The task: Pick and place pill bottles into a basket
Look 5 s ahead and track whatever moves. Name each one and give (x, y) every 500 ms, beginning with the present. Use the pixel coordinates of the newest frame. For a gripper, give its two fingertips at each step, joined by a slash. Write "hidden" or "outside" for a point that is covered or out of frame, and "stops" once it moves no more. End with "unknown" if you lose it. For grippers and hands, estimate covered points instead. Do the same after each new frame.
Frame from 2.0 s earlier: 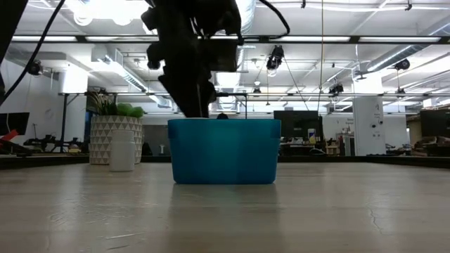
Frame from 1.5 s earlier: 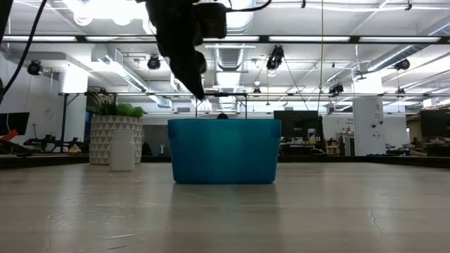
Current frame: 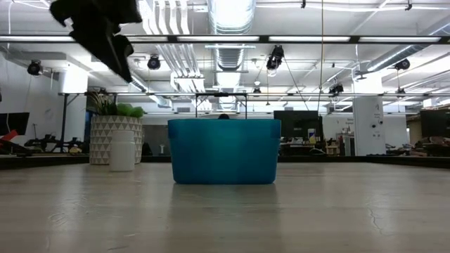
white pill bottle: (122, 150) (122, 150) (122, 150) (122, 150) (122, 150) (135, 132) (152, 109) (173, 84) (184, 86) (196, 88) (204, 110)
robot's left gripper: (130, 77)/(122, 69) (117, 112)/(108, 109) (129, 116)/(120, 113) (130, 137)/(120, 137) (132, 141)/(124, 141) (131, 139)/(126, 139) (158, 96)/(156, 92) (175, 77)/(172, 72) (188, 70)/(185, 65) (199, 76)/(195, 71) (207, 98)/(204, 95)

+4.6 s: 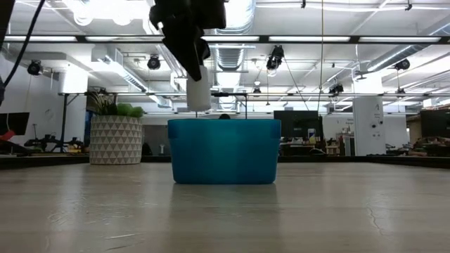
white pill bottle: (198, 89) (206, 111) (213, 116) hidden hidden hidden hidden hidden hidden hidden hidden
robot's left gripper: (200, 81)/(196, 76) (208, 101)/(205, 98) (218, 107)/(215, 105) (224, 123)/(221, 122) (210, 140)/(206, 140) (212, 130)/(208, 129) (209, 128)/(204, 126) (205, 99)/(201, 96) (196, 30)/(195, 18) outside outside

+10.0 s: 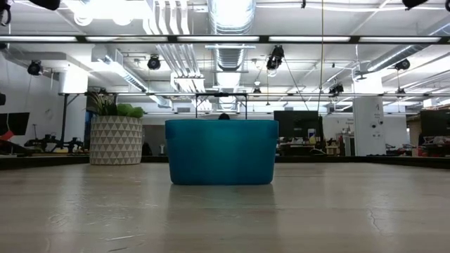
robot's left gripper: outside outside outside (91, 11)/(91, 11) (107, 46)/(107, 46) (107, 75)/(107, 75) (108, 81)/(108, 81) stops
robot's right gripper: outside outside outside (355, 35)/(355, 35) (356, 50)/(356, 50) (356, 57)/(356, 57) stops

